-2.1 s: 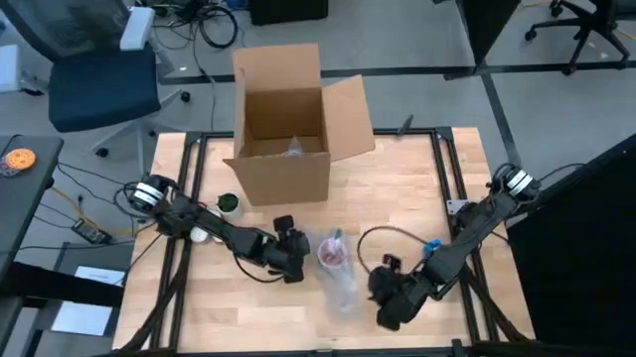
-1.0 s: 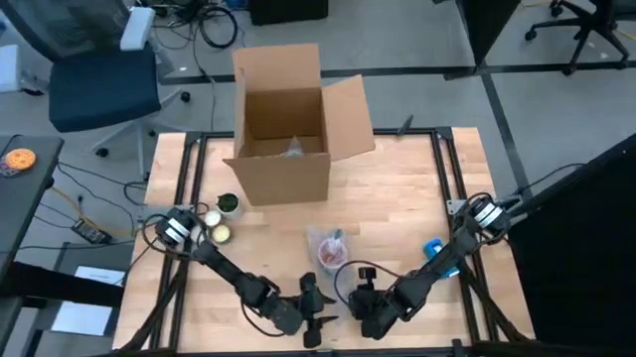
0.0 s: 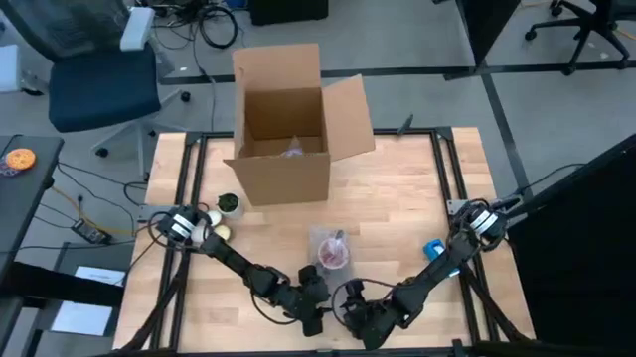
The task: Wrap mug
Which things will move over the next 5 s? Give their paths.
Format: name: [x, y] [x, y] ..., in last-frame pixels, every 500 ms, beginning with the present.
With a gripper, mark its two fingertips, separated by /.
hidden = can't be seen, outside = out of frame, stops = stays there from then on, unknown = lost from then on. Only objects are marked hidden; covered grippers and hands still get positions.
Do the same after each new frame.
clear bubble wrap sheet: [333, 271] [332, 269] [332, 267] [331, 265] [330, 260] [328, 259] [332, 269] stops
left gripper: [330, 297]/[333, 308] [332, 288]/[334, 297] [334, 280]/[336, 285] [336, 272]/[337, 274] [331, 270]/[332, 272] [324, 254]/[324, 270] [323, 261]/[323, 277] [324, 259]/[325, 275] [320, 274]/[321, 290] [321, 291]/[322, 306] [326, 292]/[326, 305]
right gripper: [340, 308]/[343, 304] [339, 307]/[342, 304] [339, 306]/[340, 303] [338, 305]/[339, 302] [336, 281]/[337, 278] [331, 269]/[332, 266] [323, 257]/[324, 253] [332, 265]/[333, 261] [344, 305]/[348, 296] [345, 327]/[344, 314] [337, 316]/[335, 304]

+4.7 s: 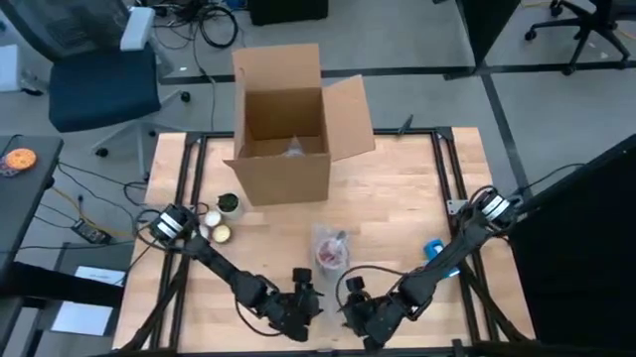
clear bubble wrap sheet: [333, 275] [333, 272] [330, 265] [328, 262] [331, 267] [333, 268] [336, 269] [340, 270] [343, 271] [346, 269] [347, 265]
left gripper: [324, 295]/[324, 310] [327, 290]/[327, 302] [327, 290]/[327, 296] [325, 288]/[325, 292] [321, 275]/[322, 279] [330, 263]/[330, 267] [335, 262]/[335, 266] [339, 267]/[339, 271] stops
right gripper: [342, 325]/[337, 311] [334, 310]/[334, 299] [331, 297]/[331, 292] [331, 293]/[332, 289] [332, 296]/[334, 292] [333, 297]/[334, 293] [333, 290]/[335, 286] [340, 288]/[341, 284] [351, 291]/[352, 287] [352, 287]/[353, 283] [348, 277]/[349, 273]

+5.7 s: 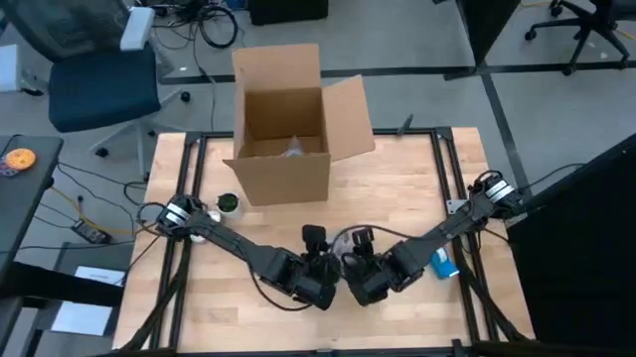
clear bubble wrap sheet: [349, 260] [362, 269] [362, 269] [361, 269] [358, 269] [355, 268] [355, 267] [354, 265] stops
left gripper: [341, 264]/[341, 268] [317, 258]/[320, 277] [333, 262]/[334, 281] [340, 259]/[340, 278] [328, 262]/[329, 278] [336, 257]/[338, 273] [341, 252]/[342, 268] [340, 253]/[340, 269] [338, 254]/[338, 270] [340, 251]/[339, 266] [341, 249]/[340, 263]

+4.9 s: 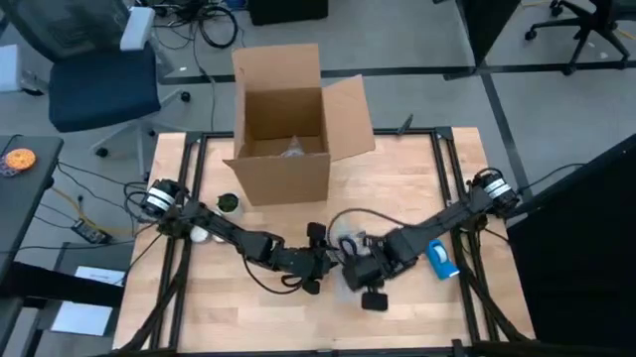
clear bubble wrap sheet: [351, 262] [349, 261] [348, 260] [347, 261] [348, 260] [347, 258] [346, 254] [344, 249] stops
left gripper: [341, 249]/[340, 263] [341, 249]/[340, 263] [341, 249]/[340, 263] [341, 249]/[340, 263] [340, 248]/[339, 262] [340, 246]/[339, 260] [340, 244]/[340, 258] [338, 240]/[339, 255] [334, 237]/[336, 251] [332, 234]/[334, 249] [338, 229]/[340, 244]
right gripper: [350, 273]/[351, 262] [350, 264]/[352, 259] [339, 255]/[341, 251] [335, 251]/[337, 246] [351, 262]/[354, 252] [349, 269]/[353, 260] [339, 258]/[341, 253] [335, 249]/[337, 246] [334, 244]/[336, 240] [334, 241]/[335, 237] [333, 240]/[335, 235]

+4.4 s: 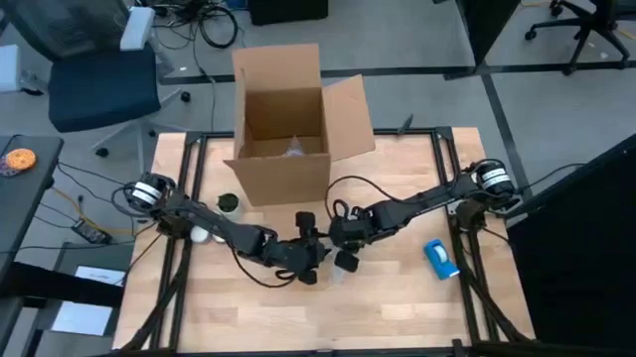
clear bubble wrap sheet: [342, 247] [341, 246] [341, 246] [341, 246] [341, 246] [341, 246] [338, 243] [339, 242] [346, 240] [353, 241] [355, 242]
left gripper: [331, 235]/[333, 250] [338, 229]/[340, 244] [338, 227]/[340, 242] [337, 228]/[339, 243] [337, 227]/[339, 242] [338, 225]/[339, 241] [326, 209]/[328, 225] [308, 207]/[310, 223] [306, 208]/[308, 224] [313, 215]/[314, 230] [315, 216]/[316, 231]
right gripper: [334, 241]/[336, 237] [332, 239]/[334, 235] [336, 245]/[338, 236] [332, 243]/[335, 235] [333, 246]/[336, 239] [337, 253]/[340, 248] [333, 247]/[335, 243] [335, 238]/[337, 234] [341, 234]/[343, 230] [347, 235]/[349, 231] [350, 236]/[352, 232]

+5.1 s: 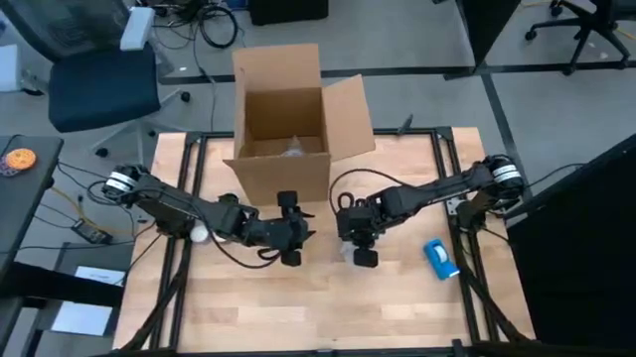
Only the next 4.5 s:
clear bubble wrap sheet: [355, 242] [358, 244] [358, 248] [359, 250] stops
left gripper: [315, 216]/[316, 231] [315, 215]/[316, 231] [321, 228]/[320, 245] [323, 233]/[322, 251] stops
right gripper: [350, 236]/[352, 232] [352, 237]/[354, 233] [354, 246]/[355, 242] [354, 249]/[355, 245] [354, 250]/[355, 246] [353, 251]/[354, 247] [354, 255]/[355, 251] [354, 260]/[355, 256] [350, 261]/[351, 257] [349, 268]/[350, 264]

